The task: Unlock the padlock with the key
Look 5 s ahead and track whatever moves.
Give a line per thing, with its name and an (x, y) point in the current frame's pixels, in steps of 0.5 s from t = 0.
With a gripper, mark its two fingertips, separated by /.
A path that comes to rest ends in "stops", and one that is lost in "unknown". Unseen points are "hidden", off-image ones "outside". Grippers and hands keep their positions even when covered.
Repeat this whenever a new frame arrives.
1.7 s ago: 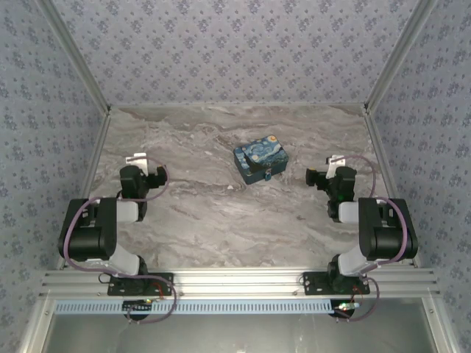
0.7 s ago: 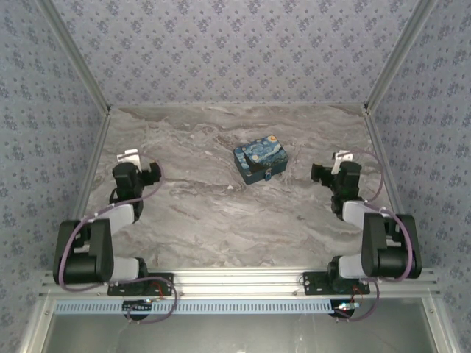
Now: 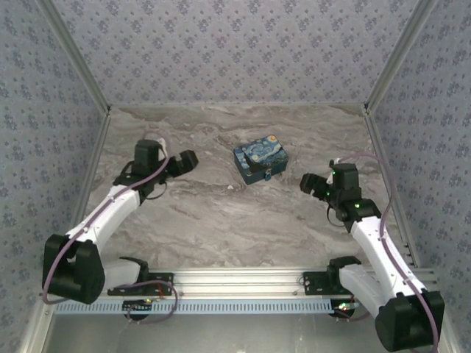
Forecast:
robot's left gripper: (174, 167)/(194, 158) (205, 180)/(222, 172) (205, 181)/(223, 172) (206, 179)/(223, 170) (206, 180)/(223, 171) (206, 180)/(223, 171) (204, 181)/(223, 173) (204, 181)/(223, 173) (204, 182)/(223, 173) (205, 175)/(223, 167) (219, 174)/(229, 158)
robot's right gripper: (306, 180)/(327, 187) (296, 215)/(312, 219) (298, 213)/(307, 214) (296, 214)/(304, 215) (293, 216)/(299, 217) (293, 219)/(297, 219) (294, 221)/(299, 222) (293, 230)/(298, 231) (293, 229)/(295, 230) (288, 221)/(288, 221) (274, 190)/(275, 190)

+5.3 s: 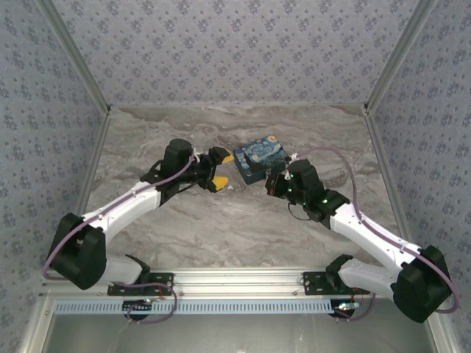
robot's left gripper: (228, 178)/(233, 158) (236, 193)/(238, 174) (237, 189)/(238, 174) (236, 192)/(237, 178) (237, 191)/(237, 179) (237, 189)/(237, 183) (237, 189)/(237, 183) (237, 186)/(237, 186) (229, 176)/(229, 176) (218, 175)/(218, 175) (215, 175)/(215, 175)
robot's right gripper: (267, 181)/(267, 181) (249, 176)/(249, 176) (239, 175)/(239, 175) (236, 178)/(236, 178) (236, 179)/(236, 179) (237, 179)/(237, 179) (238, 181)/(238, 181) (237, 182)/(237, 182) (247, 184)/(255, 185) (239, 197)/(248, 188) (220, 194)/(226, 184)

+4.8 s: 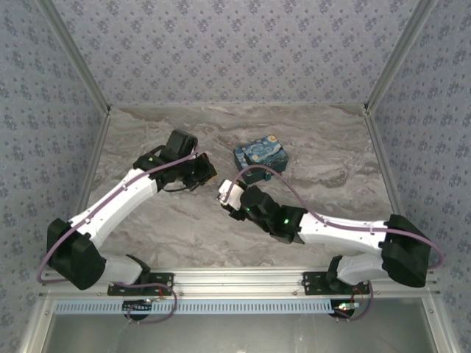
small silver key: hidden hidden hidden hidden (230, 169) (230, 160) (230, 154) (229, 156) (228, 157) (227, 157) (232, 162)
robot's left gripper: (215, 175)/(215, 175) (215, 175)/(215, 175) (215, 174)/(215, 174) (209, 172)/(215, 166) (209, 159)/(217, 149) (223, 147)/(227, 140) (231, 148)/(232, 146) (230, 147)/(230, 147) stops
robot's right gripper: (225, 196)/(232, 186) (215, 188)/(220, 181) (217, 184)/(218, 182) (224, 182)/(225, 182) (232, 179)/(232, 179) (232, 164)/(232, 164) (231, 160)/(231, 160) (240, 164)/(243, 162) (232, 160)/(236, 158) (227, 160)/(228, 160) (231, 164)/(231, 164)

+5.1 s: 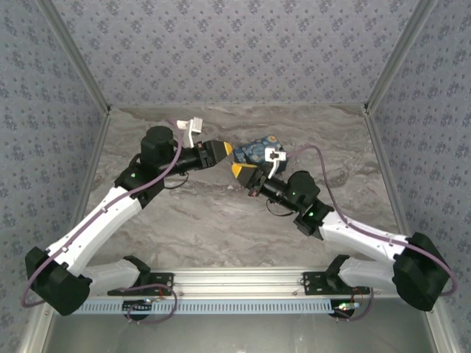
blue Starry Night box: (261, 160) (261, 160) (261, 160) (260, 160) (256, 165) (245, 176) stops
small blue padlock: hidden hidden (268, 176) (267, 176) (257, 182) (232, 191) stops
small silver key: (233, 163) (259, 181) (280, 195) (283, 196) (283, 196) (282, 196) (274, 198) (261, 204) (262, 211) (265, 208) (266, 207)
robot's left gripper: (225, 150)/(231, 148) (217, 166)/(236, 158) (232, 174)/(251, 164) (231, 180)/(250, 171) (218, 182)/(237, 173) (201, 181)/(219, 172) (201, 177)/(219, 174) (206, 190)/(222, 191) (209, 193)/(223, 197) (214, 192)/(226, 196) (222, 192)/(231, 195)
robot's right gripper: (234, 167)/(234, 167) (270, 188)/(270, 188) (280, 199)/(281, 199) (282, 200)/(283, 200) (283, 200)/(283, 200) (283, 200)/(283, 200) (275, 201)/(276, 201) (262, 208)/(262, 208) (264, 216)/(264, 216) (268, 211)/(268, 211) (268, 211)/(268, 211)

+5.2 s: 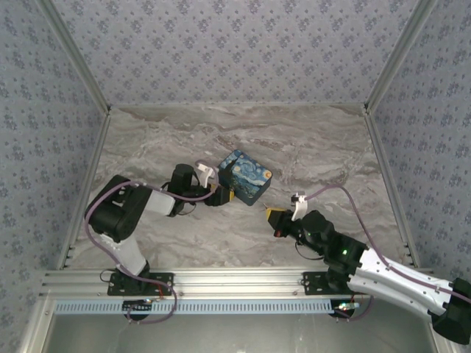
blue Starry Night box: (244, 177) (245, 176) (246, 176) (247, 176) (248, 175) (249, 173) (251, 171) stops
small silver key: (266, 207) (267, 207) (268, 208) (269, 208) (270, 208) (271, 208) (272, 208) (272, 209) (273, 209) stops
robot's left gripper: (224, 192)/(233, 194) (228, 188)/(235, 191) (232, 191)/(239, 194) (235, 193)/(241, 194) (237, 193)/(243, 193) (239, 191)/(244, 191) (241, 190)/(246, 189) (242, 188)/(248, 187) (240, 189)/(249, 188) stops
robot's right gripper: (268, 211)/(268, 211) (268, 212)/(269, 212) (270, 212)/(270, 212) (271, 212)/(271, 212) (271, 213)/(272, 213) (272, 212)/(272, 212) (273, 213)/(273, 213) (274, 214)/(274, 214) stops

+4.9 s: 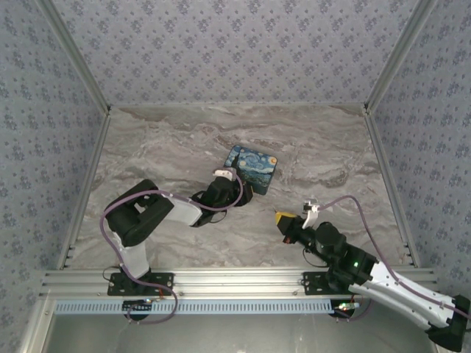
blue Starry Night box: (250, 169) (250, 168) (250, 168) (250, 167) (250, 167) (249, 167) (241, 166) (225, 168) stops
small blue padlock: hidden hidden hidden hidden (244, 184) (243, 184) (235, 184) (216, 184) hidden hidden hidden
robot's left gripper: (237, 191)/(249, 189) (235, 186)/(247, 186) (237, 185)/(248, 184) (237, 185)/(249, 184) (216, 176)/(236, 173) (216, 169)/(236, 165) (202, 174)/(220, 169) (185, 170)/(204, 164) (189, 179)/(208, 177) (210, 194)/(226, 193) (210, 184)/(226, 185)

